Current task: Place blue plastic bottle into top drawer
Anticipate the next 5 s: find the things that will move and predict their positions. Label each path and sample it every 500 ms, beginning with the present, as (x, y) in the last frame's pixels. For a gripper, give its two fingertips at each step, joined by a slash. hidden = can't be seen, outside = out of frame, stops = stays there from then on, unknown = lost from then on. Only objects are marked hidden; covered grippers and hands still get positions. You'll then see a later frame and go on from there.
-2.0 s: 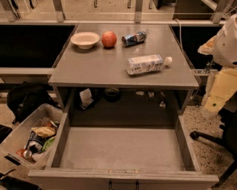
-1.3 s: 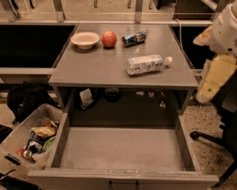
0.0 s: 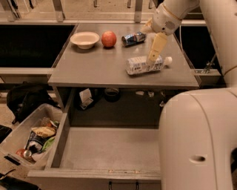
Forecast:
clear plastic bottle with blue and white label: (147, 65) (147, 65) (147, 65) (147, 65) (147, 65) (147, 65) (147, 66) (147, 67) (148, 67) (166, 62) (189, 58)
robot gripper with yellow fingers: (141, 30)/(149, 63) (142, 32)/(148, 65) (142, 33)/(148, 66) (141, 40)/(146, 71) (138, 48)/(143, 77) (135, 53)/(141, 79) (134, 58)/(139, 77) (136, 59)/(139, 76) (137, 60)/(139, 75) (152, 55)/(154, 72) (171, 47)/(172, 68)

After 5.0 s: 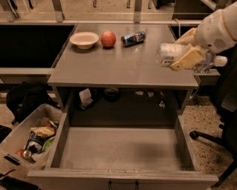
clear plastic bottle with blue and white label: (189, 58) (190, 63) (192, 68) (191, 81) (184, 112) (178, 116) (161, 126) (139, 140) (129, 146) (138, 147) (141, 147)
robot gripper with yellow fingers: (171, 47)/(172, 68) (172, 52)/(173, 74) (172, 57)/(174, 79) (171, 70)/(173, 93) (166, 99)/(169, 125) (161, 103)/(164, 129) (145, 115)/(150, 138) (125, 130)/(131, 151) (117, 137)/(123, 158) (125, 137)/(128, 157) (128, 137)/(130, 157)

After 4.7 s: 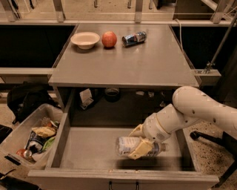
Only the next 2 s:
clear plastic bottle with blue and white label: (141, 147) (141, 147) (140, 146) (137, 145) (129, 145)
robot gripper with yellow fingers: (128, 137)/(130, 157) (128, 137)/(130, 157) (128, 135)/(130, 156) (129, 131)/(131, 158) (132, 122)/(137, 169)

